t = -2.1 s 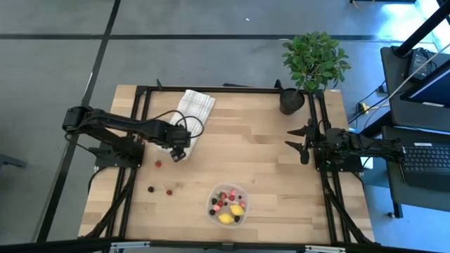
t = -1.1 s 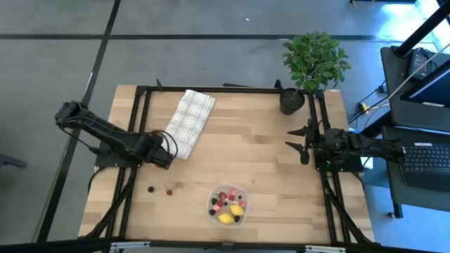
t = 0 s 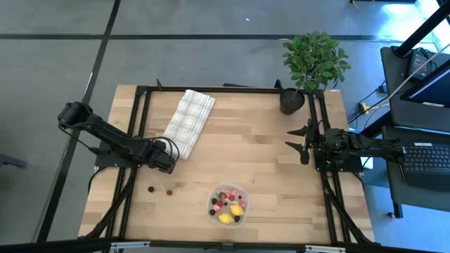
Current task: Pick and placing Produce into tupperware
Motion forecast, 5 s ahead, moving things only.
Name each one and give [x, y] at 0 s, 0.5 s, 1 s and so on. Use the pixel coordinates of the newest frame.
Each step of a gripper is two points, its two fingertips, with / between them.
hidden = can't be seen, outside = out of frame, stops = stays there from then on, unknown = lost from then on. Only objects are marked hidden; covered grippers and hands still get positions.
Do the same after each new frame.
robot's left gripper: [154, 163]/[163, 167] [157, 165]/[162, 166] [158, 164]/[162, 166] [192, 161]/[194, 163] [223, 177]/[222, 181] [229, 198]/[228, 202] [229, 200]/[228, 204] [229, 199]/[228, 204] [230, 199]/[228, 205] [200, 178]/[202, 183] [183, 187]/[186, 192]

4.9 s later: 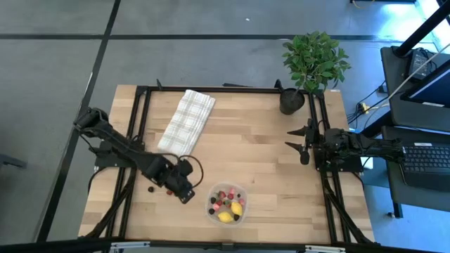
robot's left gripper: [183, 183]/[187, 187] [180, 190]/[182, 196] [179, 188]/[182, 193] [173, 181]/[178, 192] [172, 182]/[172, 195] [170, 186]/[169, 198] [171, 187]/[170, 198] [171, 188]/[170, 196] [171, 190]/[171, 194] [187, 188]/[187, 191] [223, 186]/[222, 190]

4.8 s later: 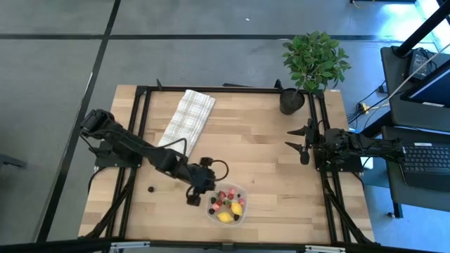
robot's left gripper: [215, 186]/[214, 189] [228, 189]/[227, 192] [228, 190]/[226, 193] [228, 189]/[226, 193] [227, 187]/[224, 195] [184, 177]/[184, 185] [163, 181]/[165, 189] [151, 187]/[153, 195] [151, 184]/[153, 192] [147, 187]/[149, 194] [149, 188]/[150, 195]

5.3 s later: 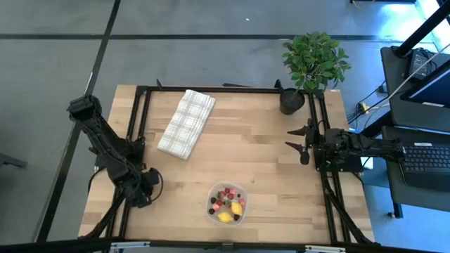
robot's left gripper: [151, 186]/[152, 193] [152, 186]/[153, 193] [152, 186]/[153, 193] [154, 186]/[155, 190] [158, 184]/[159, 187] [158, 186]/[158, 186] [159, 186]/[159, 186] [153, 189]/[153, 189] [152, 189]/[154, 191] [151, 189]/[156, 195] [154, 189]/[158, 195]

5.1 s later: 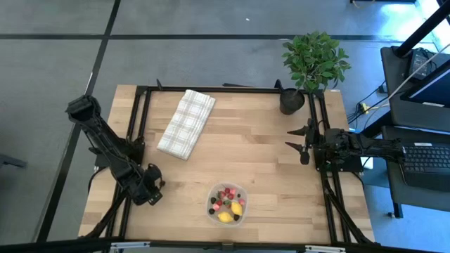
blackberry: [162, 183] [163, 183] [162, 183] [162, 183] [162, 183] hidden hidden hidden hidden hidden [207, 181]
robot's left gripper: [154, 188]/[158, 194] [153, 188]/[156, 196] [157, 192]/[158, 199] [159, 181]/[161, 189] [160, 178]/[162, 187] [159, 181]/[161, 189] [156, 183]/[158, 191] [157, 184]/[158, 189] [158, 186]/[158, 186] [159, 188]/[159, 188] [199, 181]/[199, 181]

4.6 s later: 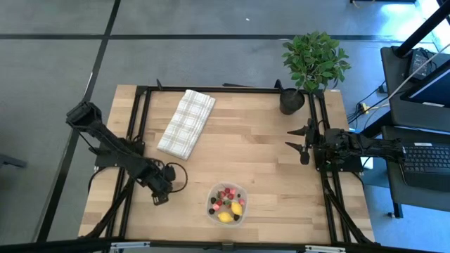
blackberry: hidden [207, 181] [226, 188] [226, 192] [226, 194] [226, 195] [226, 195] stops
robot's left gripper: [164, 188]/[164, 188] [204, 181]/[204, 181] [223, 187]/[223, 187] [225, 192]/[225, 192] [223, 193]/[223, 193] [224, 193]/[224, 193] [225, 193]/[225, 193] [225, 192]/[225, 192] [226, 190]/[225, 194] [226, 170]/[225, 174] [213, 125]/[214, 130]
robot's right gripper: [285, 142]/[287, 133] [285, 142]/[287, 133] [285, 142]/[287, 133] [285, 142]/[287, 133] [285, 142]/[287, 133] [285, 142]/[287, 133] [285, 142]/[287, 133] [285, 142]/[287, 133] [285, 142]/[287, 133] [285, 142]/[287, 133] [289, 133]/[292, 123]

